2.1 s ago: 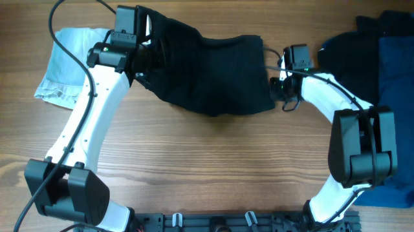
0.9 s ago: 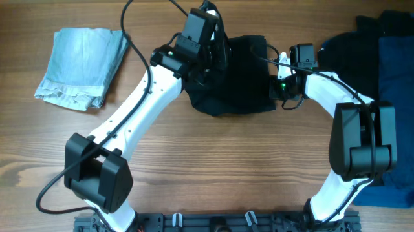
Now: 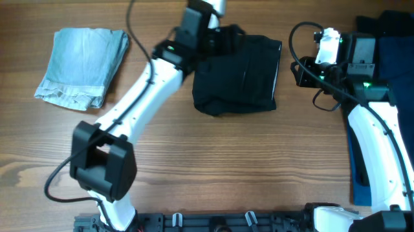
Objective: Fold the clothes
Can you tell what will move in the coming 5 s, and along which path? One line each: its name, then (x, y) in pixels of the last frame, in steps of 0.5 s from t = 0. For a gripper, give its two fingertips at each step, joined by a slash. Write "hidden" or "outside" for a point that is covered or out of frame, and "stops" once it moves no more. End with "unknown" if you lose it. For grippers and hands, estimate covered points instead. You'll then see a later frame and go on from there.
black shorts: (237, 75) (237, 74) (237, 74) (237, 75) (237, 75) (237, 75) (235, 75) (229, 73) (208, 71) (183, 69) (183, 69)
robot's left gripper: (223, 37)/(243, 35) (219, 104)/(219, 104) (224, 62)/(224, 62) (228, 89)/(228, 89) (216, 40)/(216, 40) (210, 48)/(210, 48) (206, 78)/(212, 77) (232, 105)/(235, 105) (121, 82)/(142, 72) (144, 90)/(172, 78) (143, 104)/(170, 94)
robot's right gripper: (293, 66)/(299, 67) (262, 100)/(262, 100) (271, 45)/(271, 45) (259, 48)/(260, 48) (257, 76)/(257, 76) (262, 102)/(263, 103) (310, 69)/(332, 84) stops

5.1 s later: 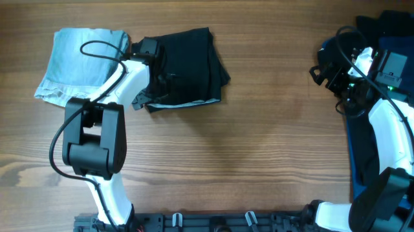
black shorts: (182, 69) (182, 69) (179, 60) (163, 48) (109, 46) (81, 52) (85, 57) (85, 59) stops
robot's left gripper: (143, 105)/(170, 95) (143, 107)/(167, 98) (159, 99)/(159, 99) (136, 51)/(137, 51) (68, 53)/(69, 53) (45, 67)/(50, 66) (17, 51)/(25, 46) (53, 87)/(57, 82) (111, 64)/(111, 64) (131, 74)/(131, 74) (112, 23)/(113, 22)

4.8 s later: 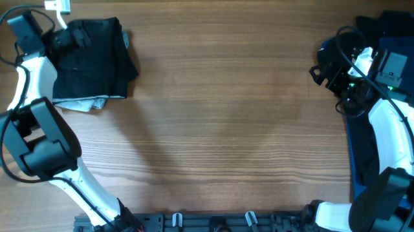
robot's left gripper: (108, 23)/(108, 23) (119, 36)/(120, 35) (98, 8)/(98, 4) (83, 55)/(109, 37) (83, 55)/(109, 37) (82, 55)/(109, 37) (82, 55)/(109, 37) (82, 55)/(109, 37) (82, 55)/(109, 37) (49, 46)/(88, 28) (99, 132)/(129, 122)
robot's right gripper: (312, 71)/(334, 86) (312, 71)/(334, 86) (312, 71)/(334, 86) (313, 71)/(334, 86) (296, 61)/(324, 67) (294, 136)/(329, 119) (289, 123)/(327, 109) (286, 124)/(322, 114) stops

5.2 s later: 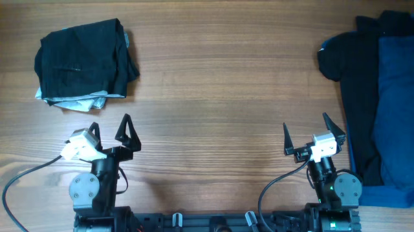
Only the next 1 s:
robot's left gripper: (96, 123)/(126, 115) (105, 125)/(134, 119) (104, 125)/(135, 121)

